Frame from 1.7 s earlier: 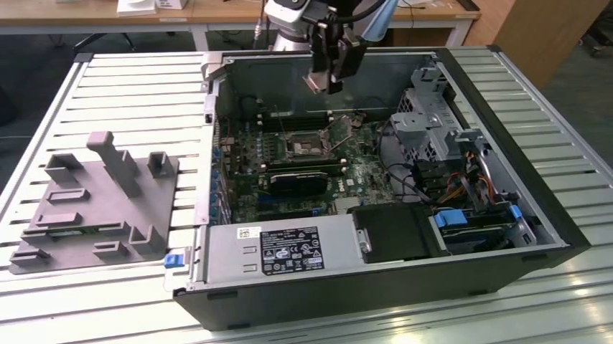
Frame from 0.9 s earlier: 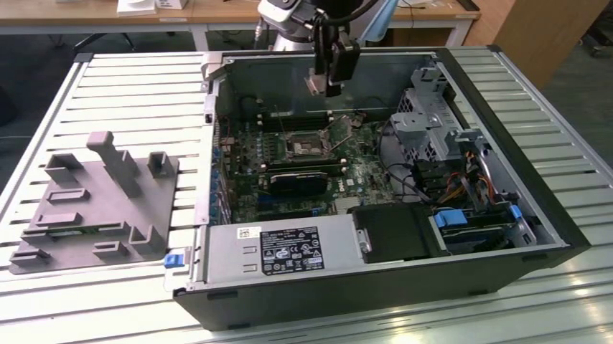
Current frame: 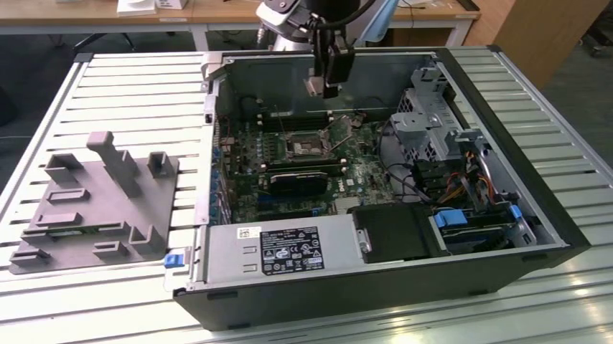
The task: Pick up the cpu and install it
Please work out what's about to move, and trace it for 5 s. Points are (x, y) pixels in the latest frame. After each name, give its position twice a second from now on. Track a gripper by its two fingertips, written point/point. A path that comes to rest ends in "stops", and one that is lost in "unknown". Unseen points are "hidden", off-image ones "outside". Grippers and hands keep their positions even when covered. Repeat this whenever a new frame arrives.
square silver CPU: (317, 86) (316, 88) (314, 89) (313, 91) (311, 95) (311, 99) (310, 103) (309, 106) (307, 109) (306, 112) (306, 116)
gripper: (328, 105)/(321, 87) (327, 108)/(320, 90) (325, 107)/(319, 90) (322, 109)/(316, 91) (321, 112)/(315, 95) (320, 116)/(315, 99) (319, 120)/(314, 103) (317, 124)/(312, 107) (316, 126)/(311, 109) (314, 129)/(309, 112) (313, 133)/(309, 116)

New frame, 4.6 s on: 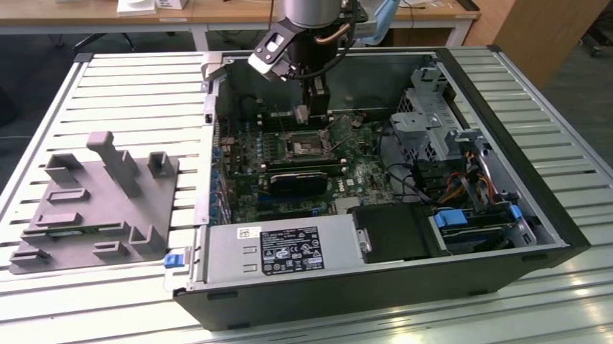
square silver CPU: (306, 113) (306, 117) (306, 118) (306, 121) (306, 124) (306, 126) (306, 129) (306, 131) (306, 133) stops
gripper: (314, 130)/(309, 113) (313, 133)/(309, 116) (313, 135)/(308, 118) (312, 138)/(308, 121) (312, 142)/(307, 125) (311, 145)/(307, 128) (311, 147)/(307, 130) (311, 148)/(307, 131) stops

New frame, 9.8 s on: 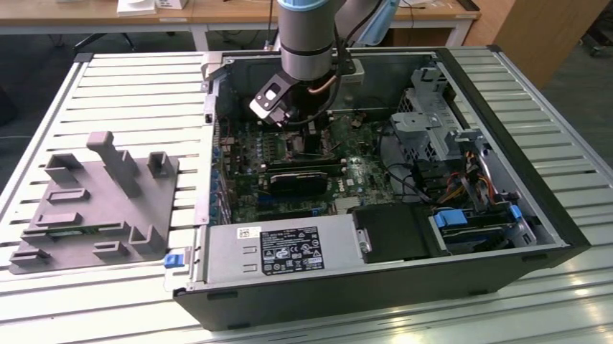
gripper: (309, 160)/(306, 143) (309, 160)/(306, 141) (309, 160)/(306, 141) (309, 160)/(306, 141) (309, 159)/(306, 140) (309, 156)/(306, 137) (309, 151)/(306, 139) (308, 145)/(307, 141) (307, 142)/(307, 141) stops

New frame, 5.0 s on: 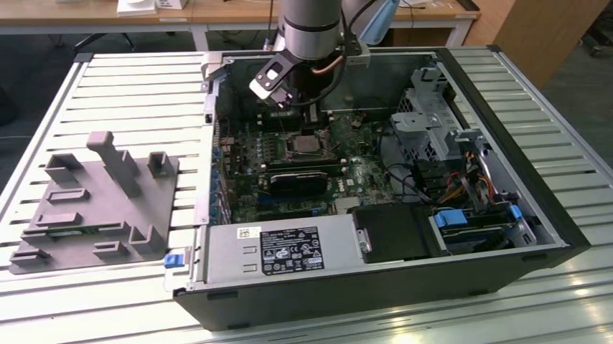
gripper: (307, 140)/(307, 140) (308, 135)/(308, 135) (308, 131)/(308, 131) (308, 127)/(308, 126) (308, 123)/(308, 123) (309, 127)/(309, 127) (319, 127)/(319, 127) (328, 126)/(328, 126) (333, 125)/(333, 125) stops

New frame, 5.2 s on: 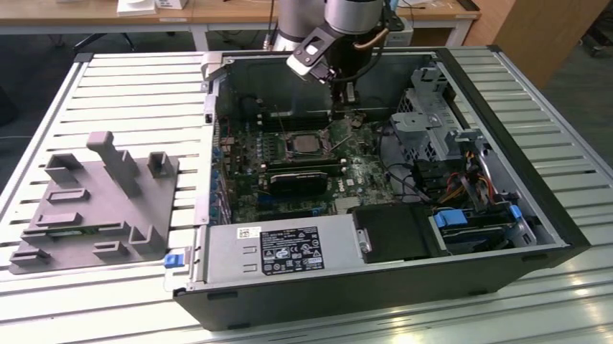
gripper: (337, 124)/(337, 124) (340, 124)/(340, 124) (344, 124)/(344, 124) (346, 124)/(346, 124) (349, 124)/(349, 124) (353, 124)/(353, 124) (356, 124)/(356, 124) (357, 125)/(357, 124) stops

